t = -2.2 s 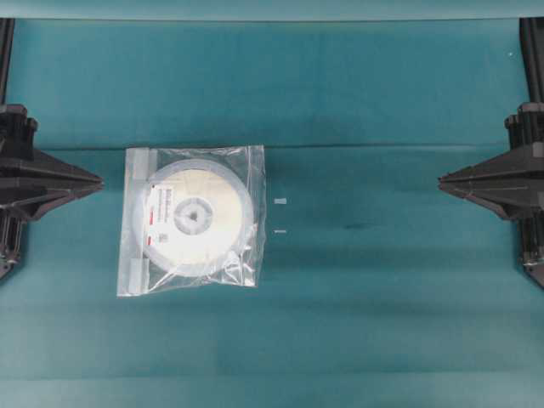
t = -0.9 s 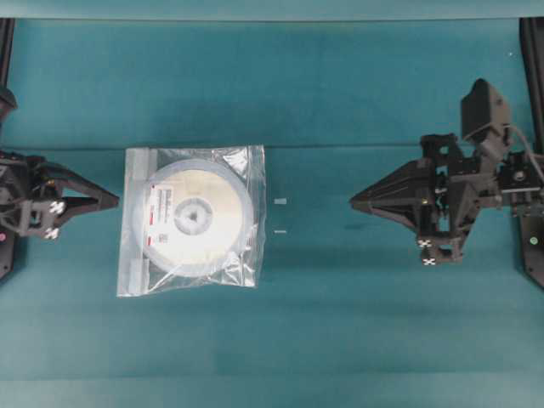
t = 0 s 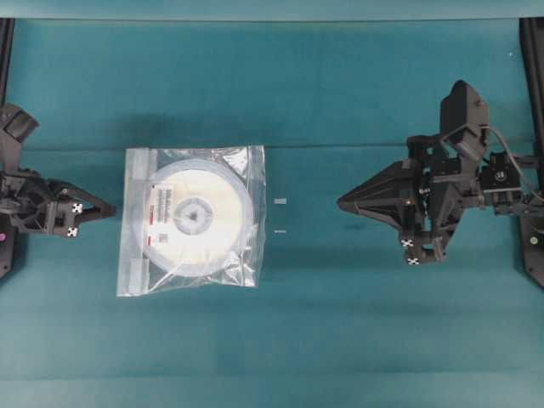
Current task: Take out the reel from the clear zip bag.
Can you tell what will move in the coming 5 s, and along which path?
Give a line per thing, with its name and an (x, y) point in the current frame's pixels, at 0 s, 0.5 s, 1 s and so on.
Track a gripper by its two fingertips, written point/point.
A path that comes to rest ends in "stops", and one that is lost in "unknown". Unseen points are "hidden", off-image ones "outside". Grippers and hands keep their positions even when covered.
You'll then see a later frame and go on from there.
left gripper: (116, 209)/(115, 212) (121, 218)/(121, 221) (124, 220)/(124, 222) (129, 218)/(130, 219) (136, 215)/(137, 215) (138, 214)/(139, 215) stops
right gripper: (337, 201)/(338, 205) (337, 201)/(338, 205) (337, 201)/(338, 205) (337, 201)/(338, 205) (337, 201)/(338, 205) (333, 203)/(335, 206) (316, 209)/(319, 213) (288, 211)/(289, 214) (270, 213)/(270, 215) (259, 213)/(257, 213) (248, 211)/(243, 210)

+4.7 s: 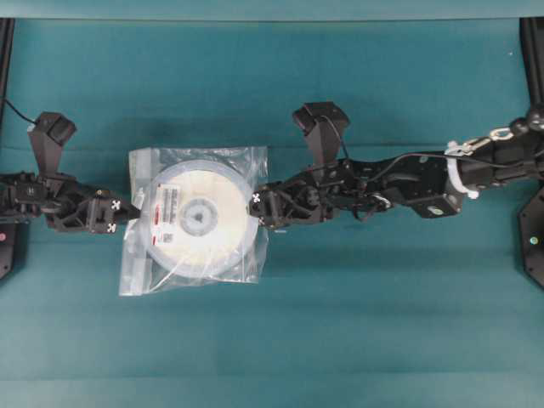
white component reel: (199, 218) (199, 218) (196, 218) (193, 218) (191, 218) (191, 218) (191, 222) (199, 224) (209, 226) (222, 227) (247, 229)
right gripper: (252, 210)/(247, 209) (245, 211)/(240, 210) (238, 210)/(233, 209) (237, 210)/(233, 209) (236, 210)/(232, 209) (234, 209)/(231, 209) (234, 216)/(233, 216) (243, 219)/(241, 220) (253, 221)/(252, 221) (267, 222)/(266, 223) (295, 222)/(294, 223)

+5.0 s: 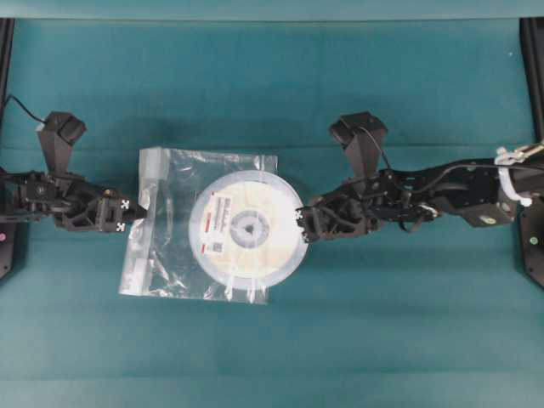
white component reel: (249, 229) (274, 228) (294, 228) (313, 226) (328, 224) (336, 224) (339, 225) stops
left gripper: (147, 212)/(147, 213) (147, 212)/(147, 213) (146, 212)/(146, 213) (145, 212)/(145, 213) (142, 211)/(142, 213) (139, 212)/(139, 213) (140, 212)/(140, 213) (140, 212)/(140, 213) (141, 211)/(142, 213) (144, 210)/(146, 213) (117, 194)/(126, 204)
right gripper: (297, 222)/(296, 223) (322, 219)/(321, 220) (342, 219)/(341, 219) (360, 216)/(359, 217) (376, 213)/(376, 214) (385, 213)/(384, 214) (388, 215)/(386, 216) (387, 218)/(380, 223) (384, 216)/(375, 220) (378, 211)/(370, 216) (378, 200)/(371, 206)

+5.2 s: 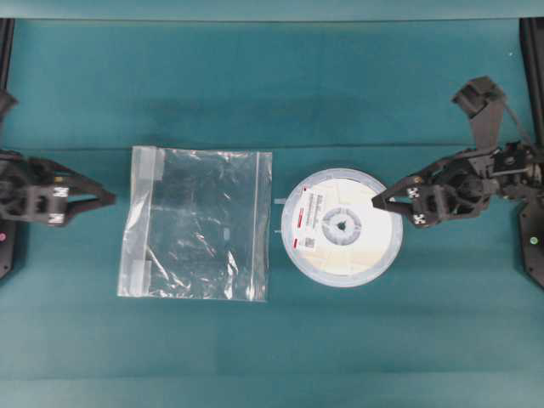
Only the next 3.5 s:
left gripper: (104, 187)/(116, 200) (85, 175)/(89, 202) (91, 182)/(90, 223) (93, 182)/(90, 227) (93, 181)/(89, 227) (92, 180)/(89, 226) stops
right gripper: (378, 196)/(371, 201) (384, 177)/(372, 204) (390, 172)/(384, 211) (403, 168)/(402, 211) (406, 167)/(405, 213) (406, 170)/(405, 216) (406, 172)/(406, 219) (406, 175)/(407, 223)

